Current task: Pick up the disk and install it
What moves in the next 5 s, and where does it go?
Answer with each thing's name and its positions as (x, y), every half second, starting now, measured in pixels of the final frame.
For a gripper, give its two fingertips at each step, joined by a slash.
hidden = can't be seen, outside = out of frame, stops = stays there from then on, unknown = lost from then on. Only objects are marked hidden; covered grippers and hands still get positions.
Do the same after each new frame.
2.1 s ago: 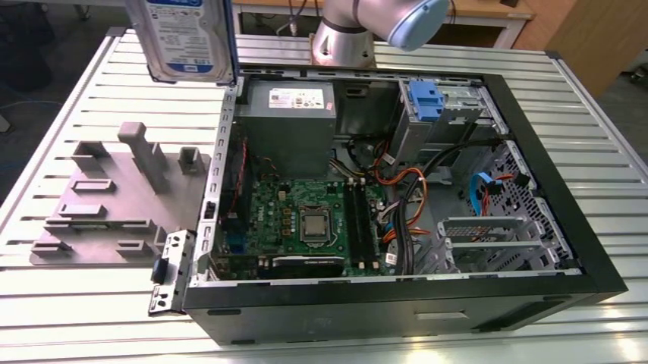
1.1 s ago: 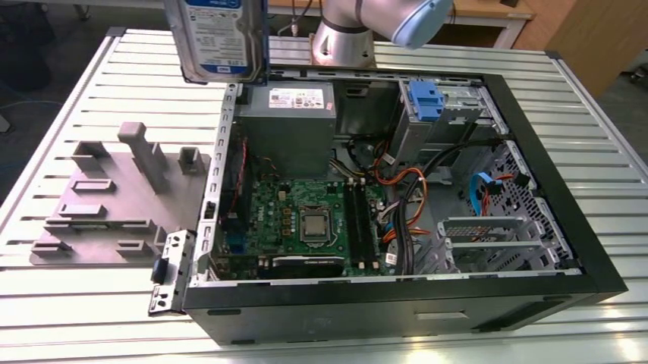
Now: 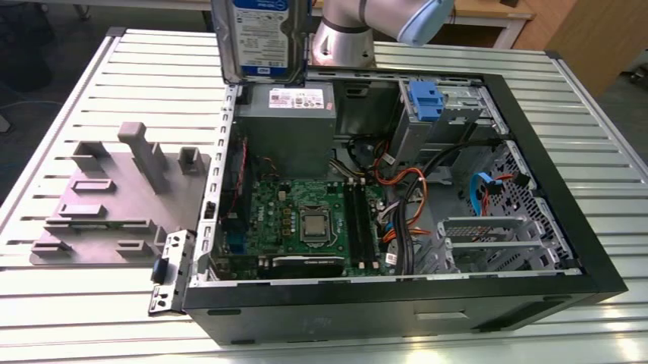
hard disk in blue caddy: (259, 18) (279, 19) (297, 19) (311, 20) (326, 20) (341, 20) (355, 21) (367, 21) (368, 21) (368, 23) (369, 27)
gripper: outside/(261, 2) outside/(280, 2) outside/(300, 2) outside/(318, 2) outside/(334, 2) outside/(349, 2) outside/(362, 2) outside/(375, 2) outside/(376, 2) outside/(377, 4) outside/(378, 7)

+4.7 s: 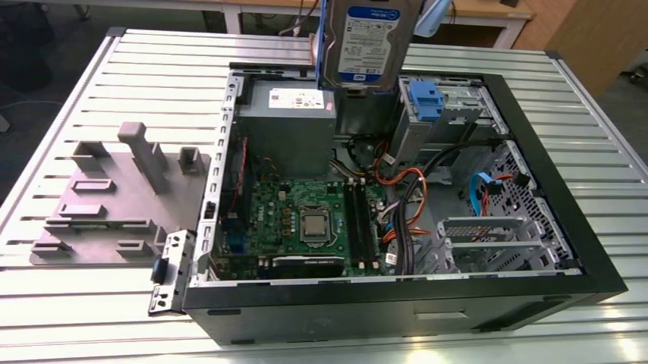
hard disk in blue caddy: (369, 24) (370, 29) (371, 34) (373, 39) (374, 45) (376, 51) (378, 57) (379, 63) (381, 69) (383, 77) (385, 85)
gripper: outside/(377, 5) outside/(379, 9) (377, 2)/(380, 14) (379, 7)/(382, 19) (380, 12)/(385, 24) (382, 17)/(387, 30) (385, 22)/(389, 36) (387, 28)/(391, 42) (389, 34)/(394, 48) (391, 40)/(396, 54) (393, 46)/(399, 62)

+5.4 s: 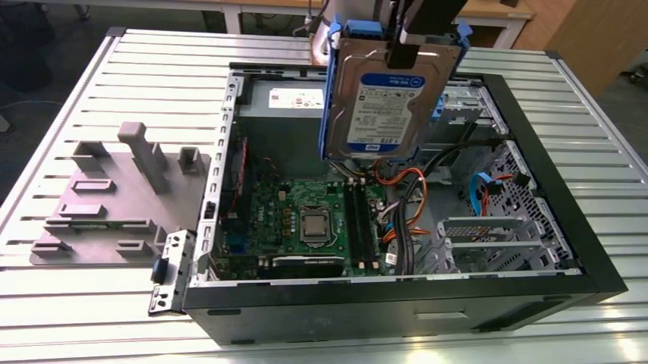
hard disk in blue caddy: (387, 91) (389, 99) (391, 107) (394, 117) (398, 131) (400, 142) (402, 149) (403, 152) (404, 154) (405, 157) (413, 159)
gripper: (396, 52)/(401, 68) (398, 60)/(404, 77) (401, 68)/(407, 86) (406, 82)/(413, 101) (410, 91)/(417, 112) (413, 101)/(421, 122) (416, 110)/(424, 132) (418, 115)/(427, 138) (419, 117)/(428, 140) (419, 117)/(428, 140) (424, 117)/(433, 140)

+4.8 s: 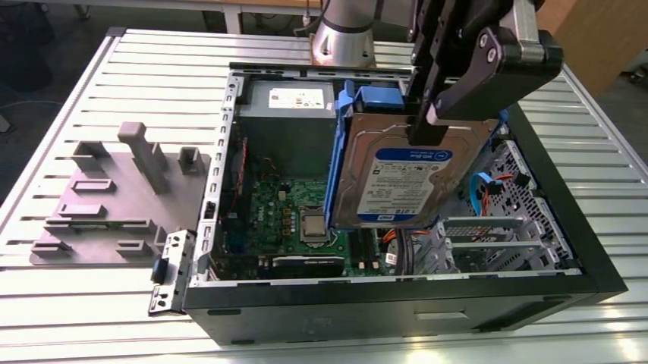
hard disk in blue caddy: (406, 159) (422, 159) (440, 159) (466, 160) (488, 160) (508, 161) (528, 163) (534, 165) (537, 168) (540, 171) (544, 174)
gripper: (421, 117)/(429, 140) (434, 117)/(443, 140) (455, 116)/(465, 139) (482, 116)/(494, 138) (506, 116)/(520, 138) (532, 116)/(547, 138) (553, 117)/(569, 139) (565, 118)/(581, 139) (569, 120)/(585, 142) (568, 124)/(584, 146) (570, 129)/(585, 151)

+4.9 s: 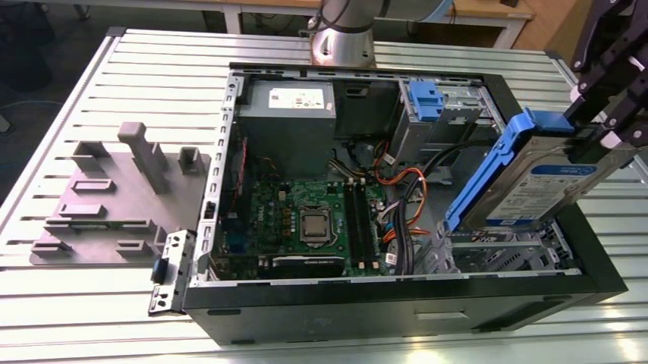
hard disk in blue caddy: (543, 173) (548, 176) (546, 178) (544, 179) (544, 180) (542, 182) (539, 185) (536, 188) (534, 190) (530, 194) (526, 198)
gripper: (569, 129)/(585, 151) (574, 132)/(590, 154) (572, 136)/(588, 158) (572, 136)/(587, 158) (570, 138)/(585, 159) (567, 139)/(583, 160) (563, 142)/(578, 163) (560, 146)/(575, 167) (558, 149)/(572, 171) (557, 150)/(572, 171) (552, 156)/(566, 177)

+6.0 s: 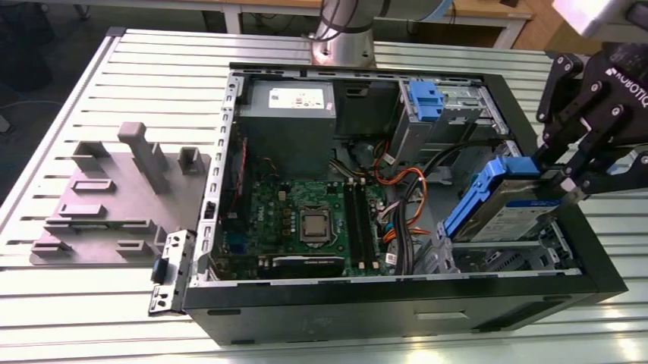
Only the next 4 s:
hard disk in blue caddy: (519, 205) (516, 210) (511, 214) (507, 219) (503, 222) (500, 227) (496, 230) (493, 234) (482, 246)
gripper: (542, 169)/(554, 190) (537, 174)/(549, 195) (532, 180)/(544, 201) (528, 186)/(539, 206) (523, 191)/(534, 211) (519, 196)/(530, 216) (515, 201)/(525, 220) stops

